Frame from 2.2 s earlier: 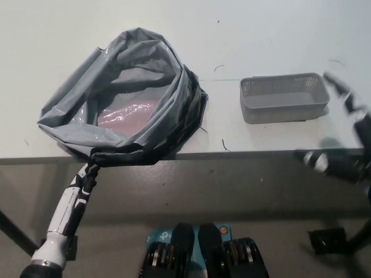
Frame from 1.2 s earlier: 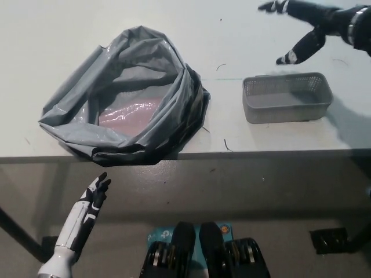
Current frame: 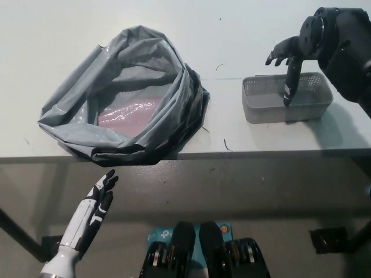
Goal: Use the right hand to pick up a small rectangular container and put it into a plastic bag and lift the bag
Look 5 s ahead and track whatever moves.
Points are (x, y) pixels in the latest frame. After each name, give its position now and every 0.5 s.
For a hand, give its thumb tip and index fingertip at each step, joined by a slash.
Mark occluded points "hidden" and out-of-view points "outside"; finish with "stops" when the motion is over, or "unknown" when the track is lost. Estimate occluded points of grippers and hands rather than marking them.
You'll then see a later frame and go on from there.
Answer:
small grey rectangular basket: (286, 98) (286, 98) (286, 98) (284, 101) (276, 95) (270, 71) (271, 19) hidden (97, 9) (103, 35) (112, 69)
left robot hand: (111, 192)/(113, 170) (112, 192)/(115, 170) (113, 191)/(116, 167) (114, 188)/(116, 165) (116, 186)/(116, 163) (117, 185)/(117, 162) (120, 184)/(119, 160) (123, 185)/(125, 160) (129, 187)/(130, 161) (133, 185)/(135, 159) (136, 183)/(140, 156)
right robot hand: (286, 105)/(266, 64) (288, 108)/(269, 68) (290, 113)/(271, 74) (284, 118)/(272, 78) (269, 108)/(267, 71) (257, 82)/(268, 45) (256, 17)/(287, 0) outside (77, 6)/(93, 0) (87, 46)/(93, 9) (102, 90)/(98, 31)

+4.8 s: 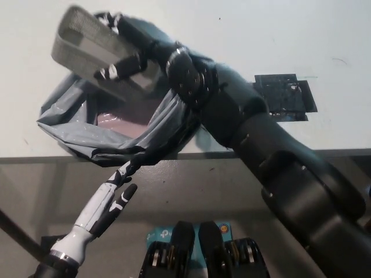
small grey rectangular basket: (107, 55) (121, 91) (131, 104) (131, 105) (132, 109) (131, 111) (131, 111) (131, 111) (131, 111) (137, 110) (141, 105)
grey and black plastic bag: (125, 98) (125, 98) (125, 98) (125, 98) (125, 98) (125, 98) (125, 98) (125, 98) (125, 98) (128, 100) (135, 90)
left robot hand: (135, 184)/(138, 158) (139, 181)/(143, 153) (140, 178)/(144, 150) (142, 178)/(144, 149) stops
right robot hand: (94, 76)/(94, 16) (114, 110)/(105, 53) (127, 122)/(112, 74) (110, 95)/(83, 36) (91, 66)/(70, 0) (120, 50)/(107, 0) (149, 68)/(134, 3) (170, 78)/(160, 19) (166, 86)/(168, 32) (181, 85)/(185, 54) (176, 54)/(184, 25)

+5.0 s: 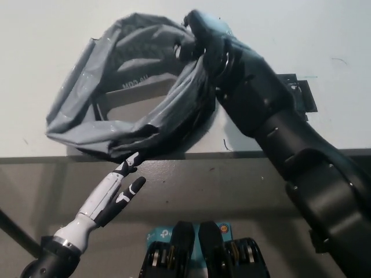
small grey rectangular basket: (141, 105) (149, 103) (153, 77) (150, 49) hidden (119, 23) (151, 94) (145, 93) stops
grey and black plastic bag: (135, 90) (141, 79) (145, 50) (123, 16) (75, 6) (115, 14) (146, 75) stops
left robot hand: (144, 178)/(147, 149) (146, 176)/(144, 150) (150, 177)/(149, 151) (158, 187)/(162, 158) (168, 202)/(180, 175) (169, 209)/(183, 182) (170, 211)/(184, 185) (172, 209)/(185, 181) (173, 209)/(185, 181) (172, 207)/(184, 181) (168, 199)/(179, 175)
right robot hand: (176, 54)/(184, 25) (177, 18)/(187, 7) (181, 0)/(192, 0) outside outside outside (185, 13)/(196, 6) (176, 12)/(202, 0) outside outside (222, 65)/(260, 18)

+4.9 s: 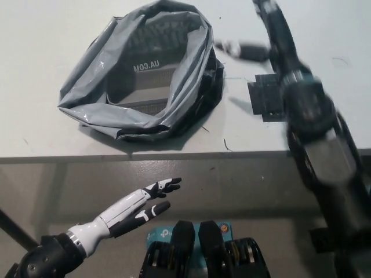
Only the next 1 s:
left robot hand: (170, 203)/(181, 179) (158, 181)/(169, 158) (142, 205)/(149, 182)
right robot hand: (215, 45)/(250, 0) (249, 144)/(297, 88) (251, 207)/(291, 149)

